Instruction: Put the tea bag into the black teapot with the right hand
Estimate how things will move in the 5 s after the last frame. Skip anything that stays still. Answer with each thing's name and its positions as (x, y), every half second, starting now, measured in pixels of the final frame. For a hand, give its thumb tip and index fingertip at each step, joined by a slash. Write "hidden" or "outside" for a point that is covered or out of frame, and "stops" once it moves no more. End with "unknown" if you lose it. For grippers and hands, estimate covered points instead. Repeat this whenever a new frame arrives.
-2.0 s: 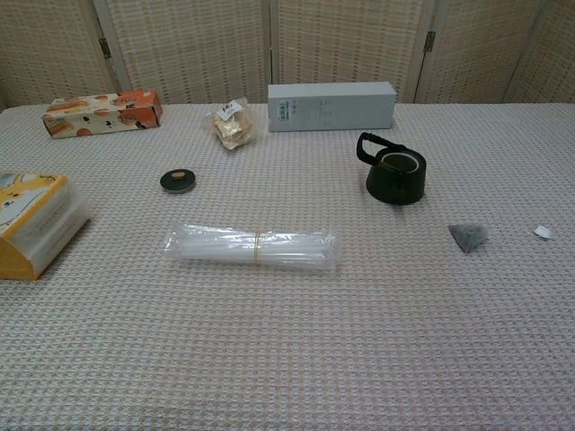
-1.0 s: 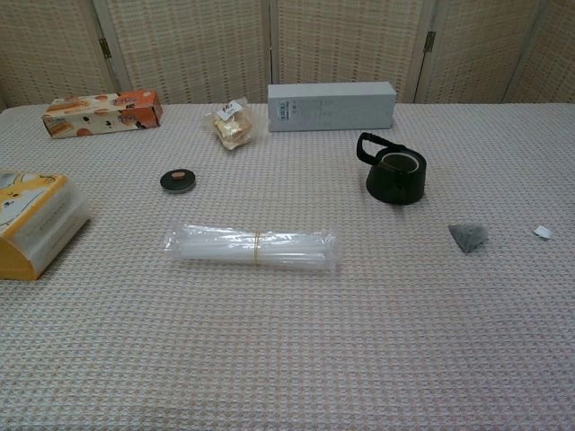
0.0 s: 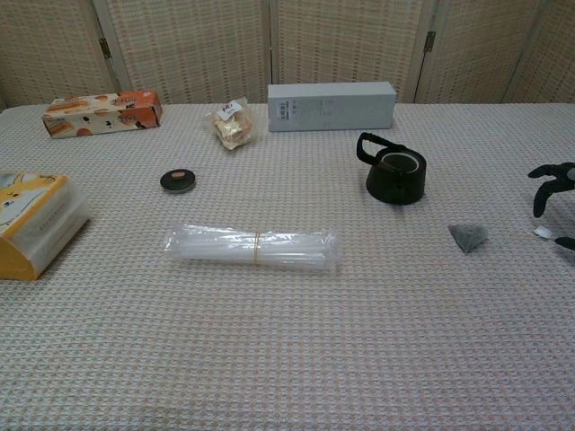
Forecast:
pyramid tea bag: (468, 237) (468, 237) (468, 237) (468, 237) (468, 237) (468, 237) (468, 237) (479, 208) (459, 153) (477, 136) (437, 151)
right robot hand: (556, 241)/(537, 215) (548, 241)/(532, 220) (543, 242)/(533, 226) (539, 238)/(536, 230) (542, 238)/(544, 231) (544, 235)/(552, 229) (545, 202)/(554, 196) (540, 113)/(550, 106) (509, 51)/(518, 43) (474, 51)/(482, 43) (453, 65)/(459, 57)

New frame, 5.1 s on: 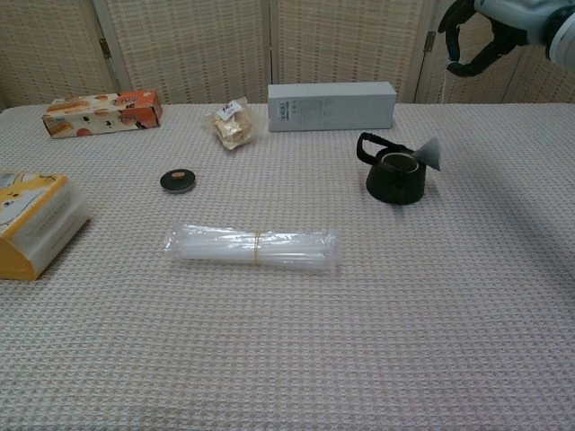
pyramid tea bag: (429, 154) (429, 154) (422, 154) (398, 156) (396, 159) stops
right robot hand: (448, 67)/(455, 60) (431, 67)/(438, 60) (412, 69)/(419, 62) (405, 80)/(410, 73) (439, 114)/(445, 107) (461, 151)/(466, 145) (465, 182)/(448, 144) (481, 151)/(442, 102) (476, 128)/(431, 100) (451, 137)/(405, 133) (438, 154)/(398, 154)

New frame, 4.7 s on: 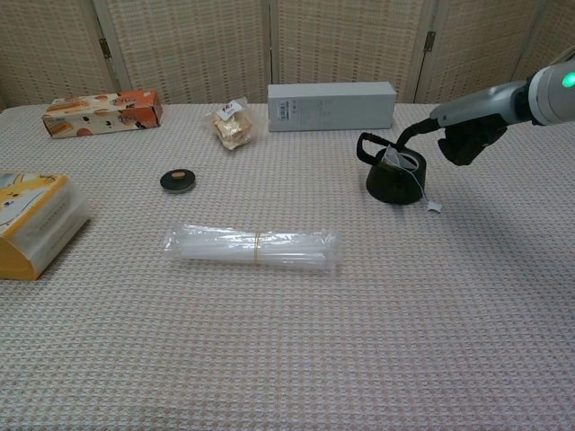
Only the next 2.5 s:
right robot hand: (443, 144)/(398, 146) (435, 162)/(398, 160) (433, 163)/(397, 159) (497, 101)/(439, 89) outside outside

